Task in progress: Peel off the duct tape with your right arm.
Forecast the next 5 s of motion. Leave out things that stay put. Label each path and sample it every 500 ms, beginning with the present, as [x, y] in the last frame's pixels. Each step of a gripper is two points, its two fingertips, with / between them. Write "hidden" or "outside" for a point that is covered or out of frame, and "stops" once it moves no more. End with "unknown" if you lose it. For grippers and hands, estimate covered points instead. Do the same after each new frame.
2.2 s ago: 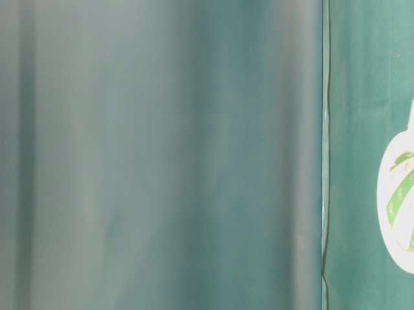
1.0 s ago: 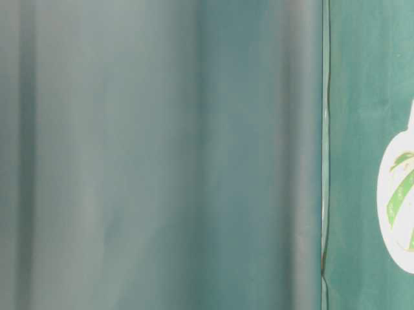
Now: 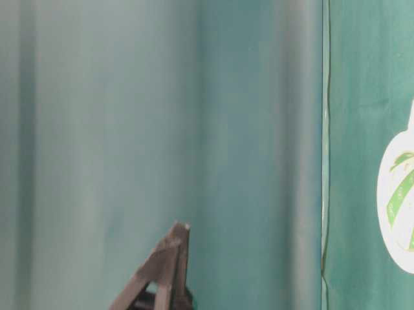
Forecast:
white duct tape roll: [402, 199] [402, 199] [402, 199] [402, 199] [402, 199] [402, 199] [402, 199] [397, 197] [359, 183] [293, 170] [279, 168]
left gripper: [188, 225]/[179, 223] [212, 208]/[203, 204] [280, 208]/[260, 199] [351, 210]/[321, 196] [409, 217]/[395, 199] [413, 224]/[413, 203] [413, 215]/[413, 199] [413, 204]/[411, 200] [384, 194]/[372, 191] [312, 176]/[298, 173] [296, 173]/[285, 171]

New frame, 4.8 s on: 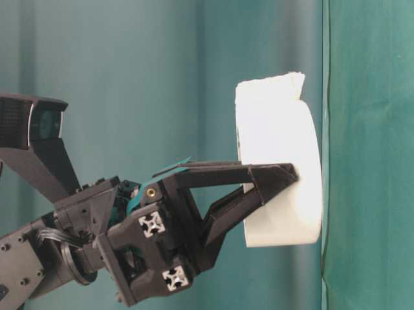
white duct tape roll: [279, 168] [279, 168] [279, 169] [281, 169] [283, 172] [283, 172] [283, 172] [283, 172] [283, 174] [283, 180] [285, 183]
left gripper: [296, 173]/[285, 171] [296, 173]/[285, 171] [296, 173]/[285, 171] [298, 175]/[287, 172] [301, 178]/[289, 174] [302, 178]/[289, 174] [302, 179]/[290, 174] [302, 179]/[290, 174] [302, 180]/[290, 175] [302, 186]/[290, 181] [306, 192]/[291, 184]
right gripper: outside [238, 0]/[221, 23] [266, 67]/[244, 90] [277, 85]/[249, 96] [277, 98]/[251, 98] [278, 96]/[254, 96] [275, 95]/[262, 93] [273, 95]/[267, 93] [272, 97]/[266, 95] [272, 101]/[267, 99] [273, 104]/[269, 102]

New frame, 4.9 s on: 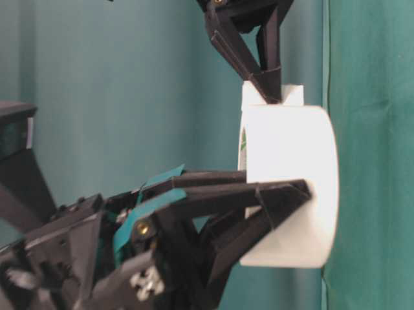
white duct tape roll: [289, 183] [268, 181] [256, 180] [243, 184] [231, 188] [241, 194] [284, 210] [317, 226] [333, 230] [323, 230] [250, 220]
left gripper: [309, 191]/[295, 183] [290, 198]/[272, 187] [285, 231]/[258, 204] [295, 262]/[261, 237] [305, 292]/[264, 271] [326, 309]/[280, 298] [370, 309]/[318, 309] [404, 309]/[347, 309] [410, 309]/[359, 309] [390, 309]/[348, 305] [286, 282]/[262, 270]
right gripper: [274, 103]/[270, 101] [270, 105]/[265, 103] [267, 110]/[263, 108] [272, 117]/[267, 114] [276, 123]/[272, 121] [280, 128]/[275, 125] [284, 127]/[279, 125] [293, 122]/[285, 119] [307, 114]/[291, 111] [321, 107]/[299, 105] [330, 102]/[306, 102]

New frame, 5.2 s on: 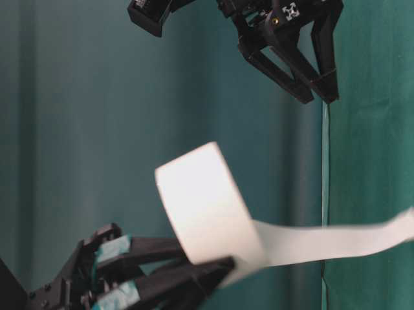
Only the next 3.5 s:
white duct tape roll: [213, 216] [179, 223] [221, 207] [281, 203] [346, 203] [386, 195] [392, 187] [393, 192]
left gripper: [234, 263]/[216, 250] [195, 246]/[184, 242] [241, 233]/[227, 228] [308, 235]/[292, 226] [381, 242]/[363, 227] [413, 235]/[413, 219] [413, 217]/[413, 204] [413, 220]/[413, 208]
right gripper: [332, 101]/[309, 102] [342, 96]/[316, 98] [343, 95]/[316, 97] [345, 93]/[317, 96] [346, 92]/[319, 95] [348, 90]/[321, 93] stops

